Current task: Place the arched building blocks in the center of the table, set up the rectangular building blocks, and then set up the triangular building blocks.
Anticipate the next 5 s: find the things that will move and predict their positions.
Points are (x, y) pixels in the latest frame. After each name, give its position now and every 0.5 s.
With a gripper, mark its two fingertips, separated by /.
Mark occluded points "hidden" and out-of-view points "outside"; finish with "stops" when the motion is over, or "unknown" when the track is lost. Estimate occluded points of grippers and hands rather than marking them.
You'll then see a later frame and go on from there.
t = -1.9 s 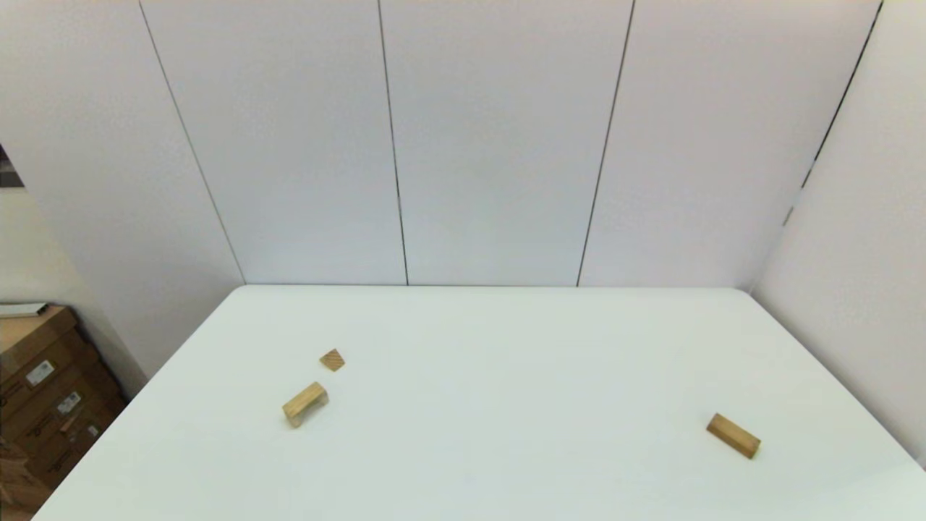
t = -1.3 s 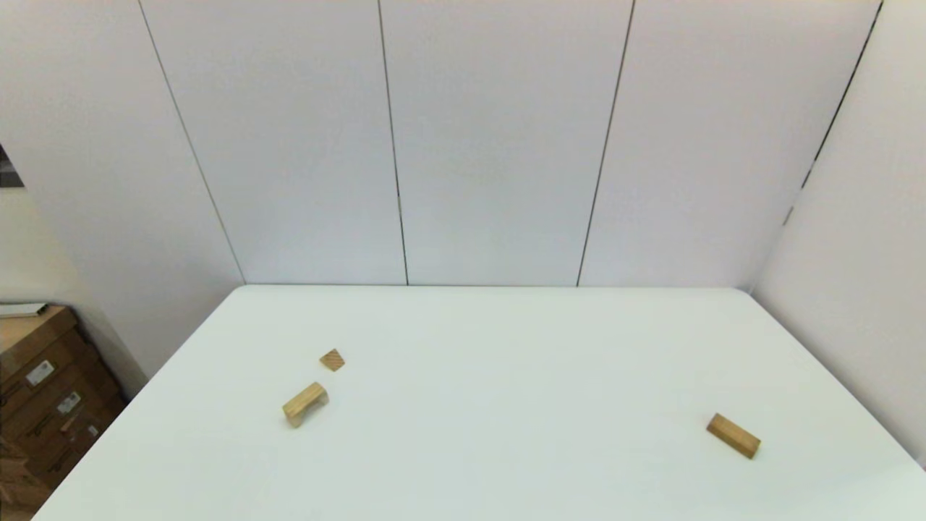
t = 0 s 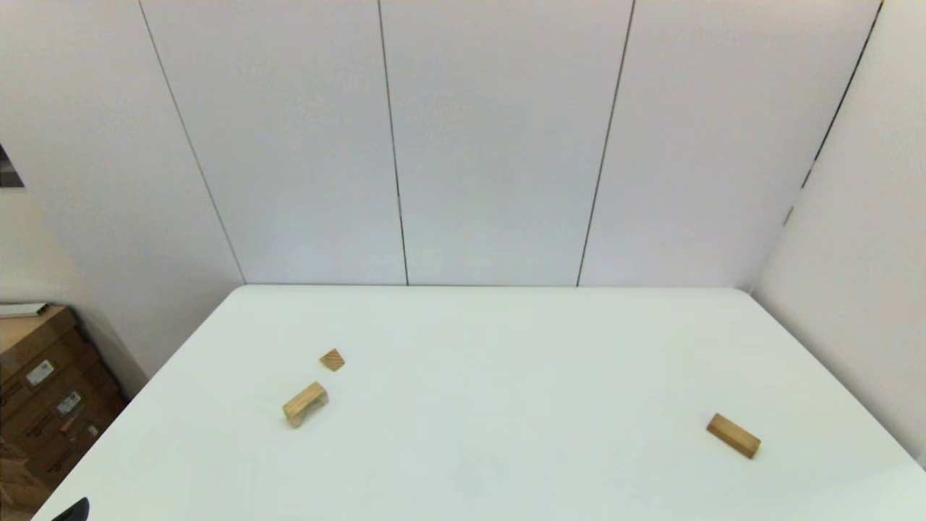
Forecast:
robot's left gripper: outside/(82, 492) (78, 342)/(163, 354) (187, 343)/(252, 350) (220, 380)/(276, 390) (235, 395)/(278, 418) (266, 391)/(305, 415) (288, 390)/(325, 415) stops

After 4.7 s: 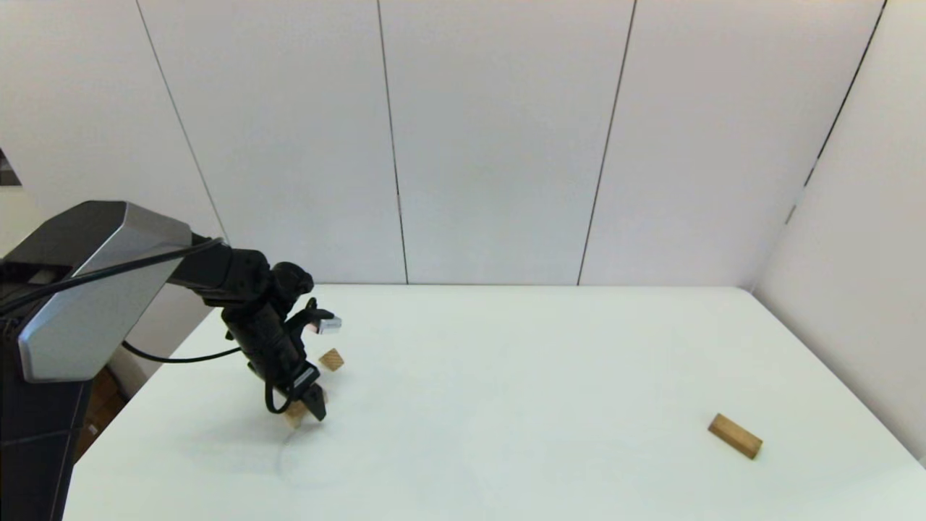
arched wooden block: (305, 404) (305, 404) (305, 404) (303, 392) (347, 376) (429, 378) (489, 391) (498, 410) (503, 426) (500, 432) (497, 439)
robot's left gripper: (285, 388)/(321, 415) (286, 391)/(322, 418) (294, 400)/(311, 413) (297, 396)/(307, 403) (337, 369)/(346, 378) (421, 370)/(429, 383) (493, 387)/(499, 404) (498, 404)/(502, 421) (497, 418)/(499, 436) (497, 426)/(498, 444) (493, 429)/(493, 447)

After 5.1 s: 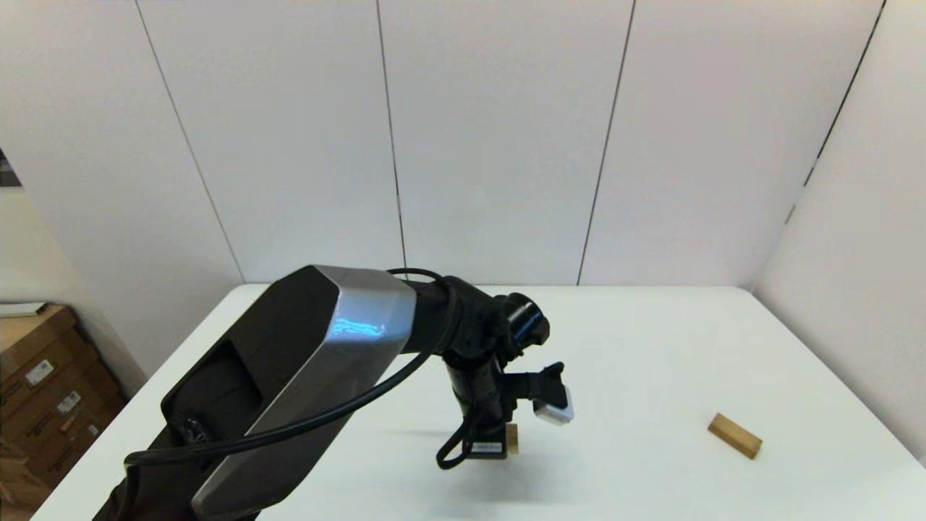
robot's left gripper: (493, 430)/(493, 448) (492, 433)/(492, 451) (492, 435)/(492, 453) (494, 431)/(494, 449) (494, 432)/(494, 449) (493, 423)/(494, 460) (484, 389)/(487, 442) (439, 324)/(446, 384) (328, 214)/(376, 275) outside/(83, 294) outside

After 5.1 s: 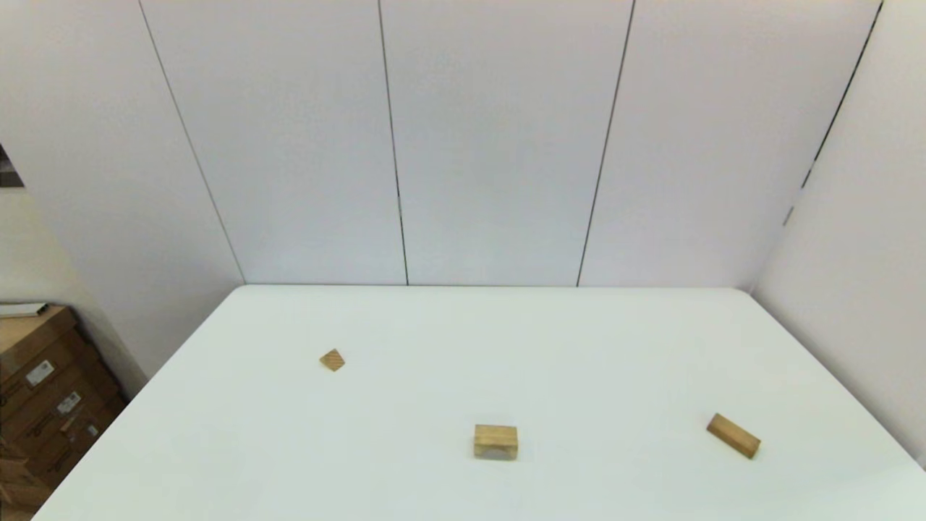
robot's right gripper: outside outside outside outside outside outside outside outside outside (871, 373)/outside (767, 406)/(842, 390)

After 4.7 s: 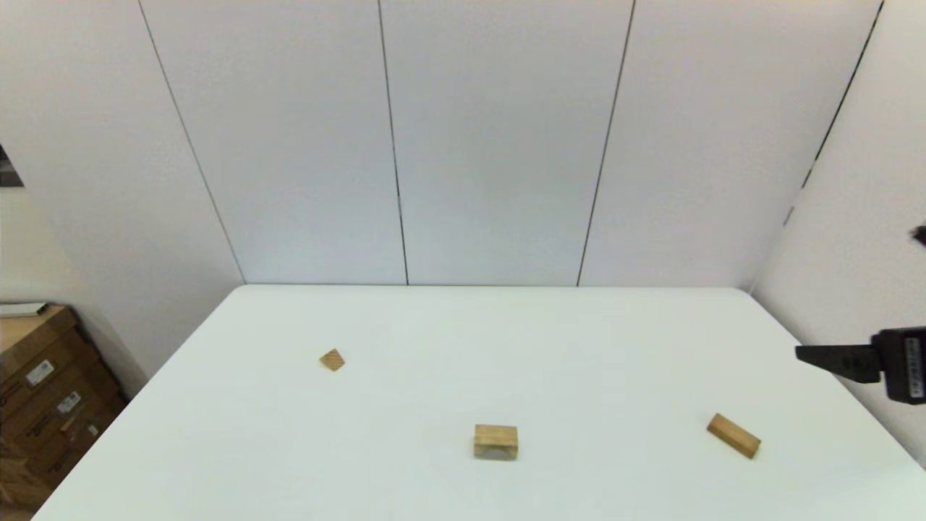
robot's right gripper: (812, 349)/(905, 344) (783, 442)/(845, 413) (774, 468)/(808, 425) (735, 452)/(763, 411) (722, 447)/(747, 408) (725, 445)/(747, 406) (728, 447)/(748, 407) (729, 452)/(748, 411) (729, 454)/(747, 414) (734, 443)/(741, 426) (735, 430)/(739, 420)

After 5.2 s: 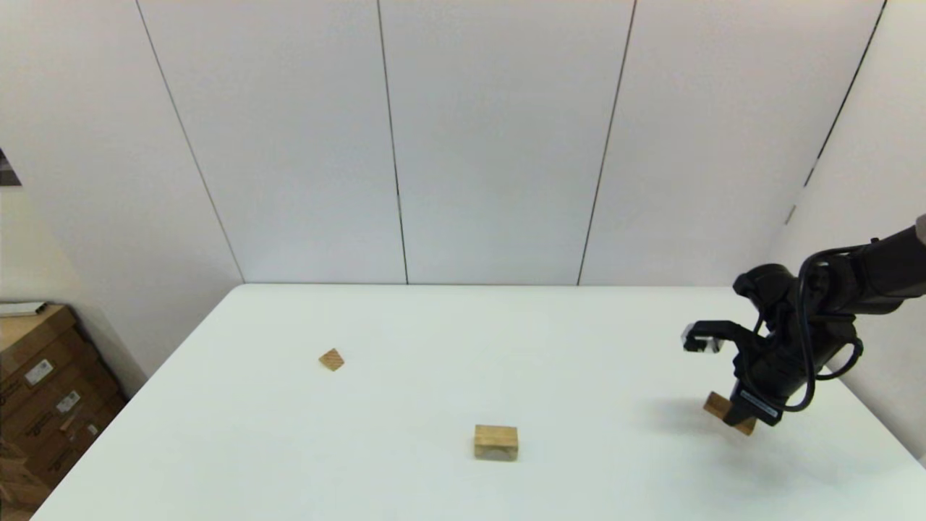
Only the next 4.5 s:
rectangular wooden block: (729, 412) (698, 404) (667, 395) (635, 387) (585, 393) (559, 402) (530, 413) (513, 428) (497, 439) (498, 438)
robot's right gripper: (730, 420)/(734, 410) (703, 393)/(704, 381) (671, 389)/(670, 376) (641, 393)/(636, 378) (591, 399)/(585, 384) (563, 408)/(558, 393) (533, 419)/(530, 402) (515, 435)/(513, 419) (494, 446)/(494, 430) (497, 445)/(497, 430)

